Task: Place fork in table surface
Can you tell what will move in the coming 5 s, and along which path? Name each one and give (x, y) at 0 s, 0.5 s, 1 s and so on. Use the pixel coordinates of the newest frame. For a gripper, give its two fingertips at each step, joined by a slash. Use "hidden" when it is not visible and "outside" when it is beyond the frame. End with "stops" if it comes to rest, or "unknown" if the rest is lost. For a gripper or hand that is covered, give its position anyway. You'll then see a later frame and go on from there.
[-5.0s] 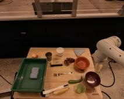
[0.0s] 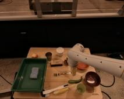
robot's right gripper: (74, 75)/(68, 63) (72, 77)/(67, 65) (71, 78)/(66, 66) (71, 78)/(66, 66) (71, 79)/(66, 67) stops

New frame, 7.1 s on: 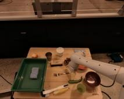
robot's right gripper: (72, 80)/(67, 68) (70, 79)/(65, 67) (68, 78)/(63, 67) (66, 78)/(61, 67) (64, 79)/(60, 68) (63, 77)/(61, 71) (62, 74)/(62, 74) (62, 74)/(61, 74) (62, 74)/(61, 74) (62, 73)/(61, 73) (62, 72)/(62, 72)

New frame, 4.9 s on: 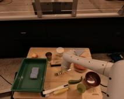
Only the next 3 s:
silver fork: (63, 72) (63, 69) (62, 69) (61, 70) (60, 70) (59, 73) (60, 75)
robot's right gripper: (62, 73)/(62, 72) (62, 70)/(62, 69) (62, 69)/(61, 69) (61, 70)/(60, 69) (60, 71)/(59, 71) (59, 74)/(59, 73) (60, 76)/(60, 75)

